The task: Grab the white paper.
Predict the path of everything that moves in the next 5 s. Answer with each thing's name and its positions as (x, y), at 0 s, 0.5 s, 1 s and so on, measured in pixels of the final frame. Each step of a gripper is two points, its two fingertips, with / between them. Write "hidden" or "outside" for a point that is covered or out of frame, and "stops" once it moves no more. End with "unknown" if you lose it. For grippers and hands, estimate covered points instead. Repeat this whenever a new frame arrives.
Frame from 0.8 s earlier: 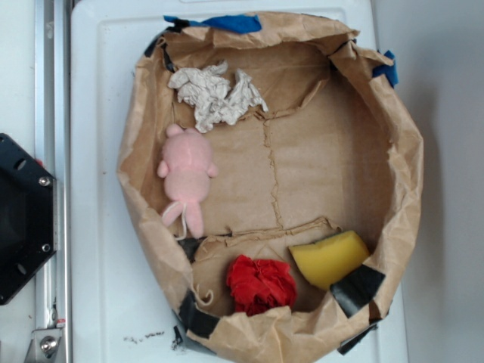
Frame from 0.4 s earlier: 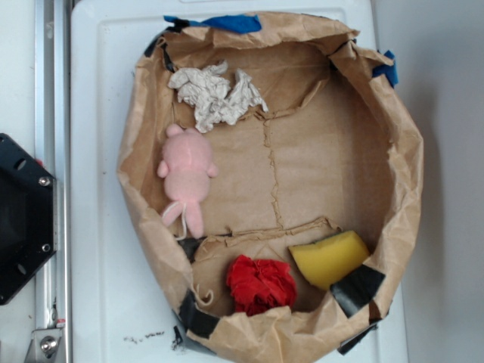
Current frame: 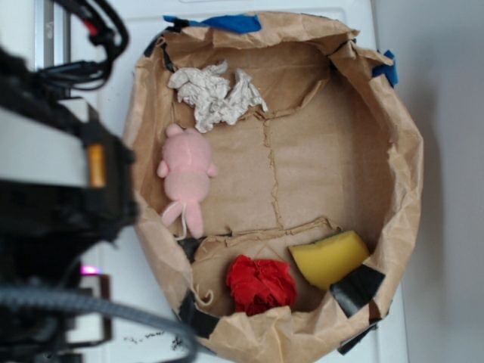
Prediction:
robot's right gripper: (104, 144)/(115, 264) (176, 99)/(192, 191) (178, 97)/(194, 189) (217, 93)/(238, 177) (238, 88)/(256, 160) (221, 67)/(240, 133) (217, 45)/(237, 111) (212, 33)/(243, 94) (211, 41)/(233, 80) (221, 56)/(230, 72) (224, 59)/(232, 76)

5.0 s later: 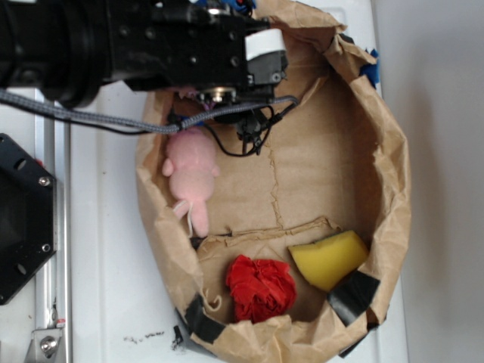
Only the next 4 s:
crumpled white paper: (211, 91) (203, 91) (208, 105) (212, 111) (211, 109) (207, 107) (200, 101) (200, 94) (191, 92)
pink plush bunny: (191, 177) (191, 177) (191, 177) (191, 177) (191, 178) (188, 179) (178, 177) (180, 178) (177, 179)
robot's right gripper: (224, 59)/(232, 76) (206, 62)/(216, 82) (250, 49)/(275, 104) (220, 40)/(249, 106) (207, 41)/(233, 104) (190, 48)/(208, 111) (188, 54)/(201, 101) (194, 60)/(204, 93) (192, 63)/(201, 93)

